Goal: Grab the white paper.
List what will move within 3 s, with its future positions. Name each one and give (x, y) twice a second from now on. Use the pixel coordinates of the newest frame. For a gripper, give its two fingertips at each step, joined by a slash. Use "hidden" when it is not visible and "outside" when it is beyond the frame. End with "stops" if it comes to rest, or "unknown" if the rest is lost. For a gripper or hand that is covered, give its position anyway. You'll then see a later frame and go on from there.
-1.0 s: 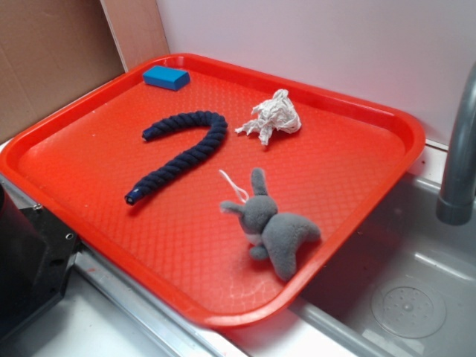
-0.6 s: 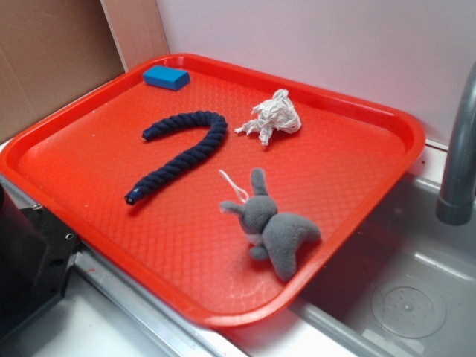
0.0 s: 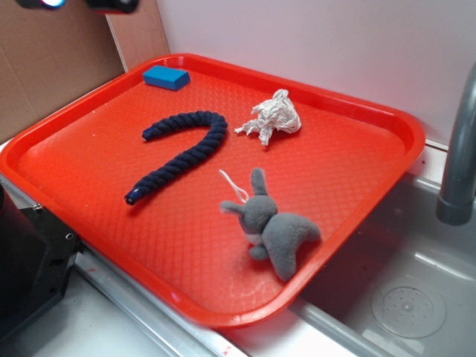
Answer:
crumpled white paper: (274, 116) (274, 116) (271, 116) (268, 117) (271, 114) (242, 100) (181, 45)
robot's right gripper: (66, 9)/(125, 11) (155, 53)/(215, 56) (215, 102)/(269, 111) (244, 117)/(294, 129) (262, 119)/(295, 125) (250, 118)/(267, 123) (185, 57)/(203, 61)

